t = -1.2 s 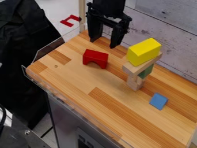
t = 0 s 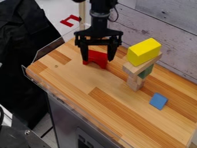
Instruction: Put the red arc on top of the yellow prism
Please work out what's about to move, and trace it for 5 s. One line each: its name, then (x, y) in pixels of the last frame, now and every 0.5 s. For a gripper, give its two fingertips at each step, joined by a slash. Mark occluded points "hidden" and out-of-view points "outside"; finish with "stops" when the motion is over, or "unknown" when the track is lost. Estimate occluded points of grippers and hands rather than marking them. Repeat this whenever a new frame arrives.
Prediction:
red arch block: (95, 59) (95, 59) (95, 59) (95, 59) (95, 59) (95, 59) (91, 58) (84, 48) (97, 16) (121, 23) (145, 29)
black robot gripper: (85, 61)/(110, 61) (85, 61)/(106, 53) (91, 56)/(108, 47) (91, 59)/(106, 49) (92, 61)/(104, 51) (93, 65)/(103, 54) (87, 63)/(97, 54) (79, 52)/(91, 46) (87, 21)/(107, 20) (113, 23)/(128, 27) (139, 25)/(148, 34)

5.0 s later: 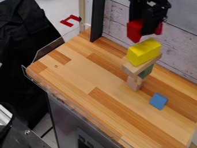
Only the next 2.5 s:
red arch block: (145, 29) (146, 32) (147, 36) (148, 38) stops
black robot gripper: (139, 25)/(148, 34) (140, 29)/(149, 38) (141, 32)/(149, 41) (141, 32)/(149, 41) (137, 17)/(147, 24) (132, 3)/(145, 7)

